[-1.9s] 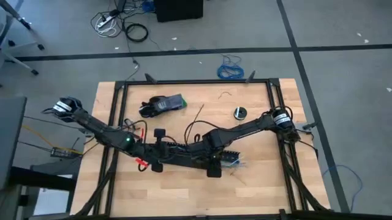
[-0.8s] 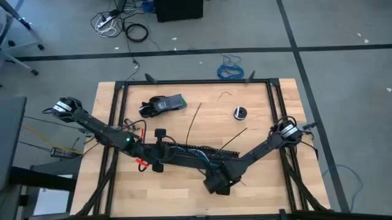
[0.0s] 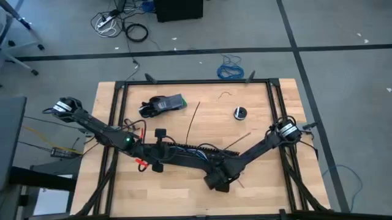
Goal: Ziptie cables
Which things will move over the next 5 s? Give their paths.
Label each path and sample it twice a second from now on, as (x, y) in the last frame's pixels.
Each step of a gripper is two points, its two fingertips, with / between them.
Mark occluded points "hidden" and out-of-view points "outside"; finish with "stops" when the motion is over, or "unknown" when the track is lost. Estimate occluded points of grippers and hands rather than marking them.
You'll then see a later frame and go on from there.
black zip tie: (235, 142) (224, 133) (221, 130) stops
left gripper: (171, 148)/(171, 151) (171, 148)/(171, 151) (171, 148)/(171, 151) (170, 147)/(170, 151) (169, 146)/(169, 152) (167, 145)/(167, 153) (167, 142)/(167, 153) (167, 142)/(167, 153) (173, 134)/(174, 142) (178, 137)/(178, 145) (182, 139)/(181, 148)
right gripper: (213, 163)/(214, 165) (215, 158)/(216, 161) (214, 154)/(215, 160) (213, 151)/(214, 159) (211, 148)/(212, 158) (209, 146)/(210, 157) (197, 144)/(198, 155) (192, 137)/(192, 145) (193, 135)/(189, 143) stops

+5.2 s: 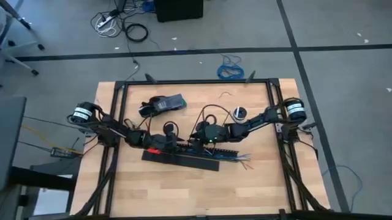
left gripper: (184, 140)/(183, 150) (187, 142)/(185, 150) (189, 145)/(187, 149) stops

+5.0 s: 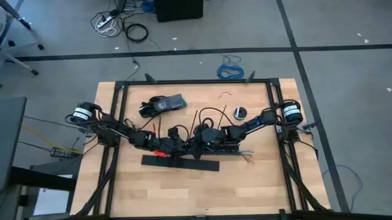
black zip tie: (192, 126) (192, 126) (192, 127) (191, 127) (190, 128) (185, 129) (181, 130) (180, 129) (182, 127) (185, 125) (184, 123)
black zip tie: (220, 123) (220, 123) (221, 123) (221, 123) (221, 123) (223, 123) (225, 123) stops

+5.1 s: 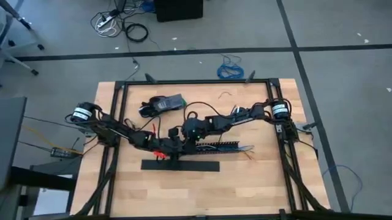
bundle of coloured wires: (208, 148) (208, 148) (207, 145) (207, 142) stops
black zip tie: (226, 124) (226, 124) (225, 121) (224, 117) (224, 117) (224, 117) (223, 116) (221, 113) stops
left gripper: (187, 146)/(187, 149) (187, 146)/(187, 149) (187, 145)/(187, 147) (188, 143)/(187, 147) (190, 142)/(189, 149) (198, 139)/(196, 150) (209, 135)/(208, 148) (210, 134)/(209, 147) (208, 133)/(211, 143) (207, 131)/(213, 139) (208, 130)/(215, 138)
right gripper: (184, 141)/(184, 143) (184, 136)/(184, 139) (188, 130)/(190, 137) (199, 128)/(202, 140) (208, 132)/(210, 143) (218, 131)/(220, 141) (218, 130)/(220, 139) (218, 130)/(219, 135) (217, 130)/(219, 134) (217, 130)/(219, 134) (216, 126)/(218, 129)

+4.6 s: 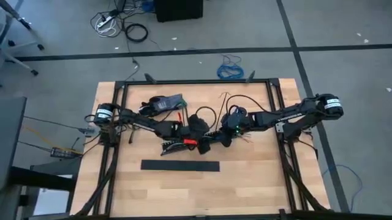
black zip tie: (221, 112) (221, 112) (220, 112) (221, 114) (222, 114) (222, 114) (221, 115) (219, 116) (217, 118) stops
left gripper: (206, 130)/(213, 138) (208, 130)/(215, 137) (211, 131)/(216, 138) (213, 133)/(216, 138) stops

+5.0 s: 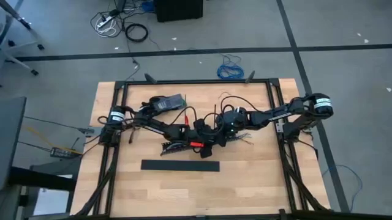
black zip tie: (214, 120) (214, 119) (215, 119) (215, 118) (216, 118) (214, 118) (208, 118) (208, 117) (207, 116) (208, 115) (211, 114)

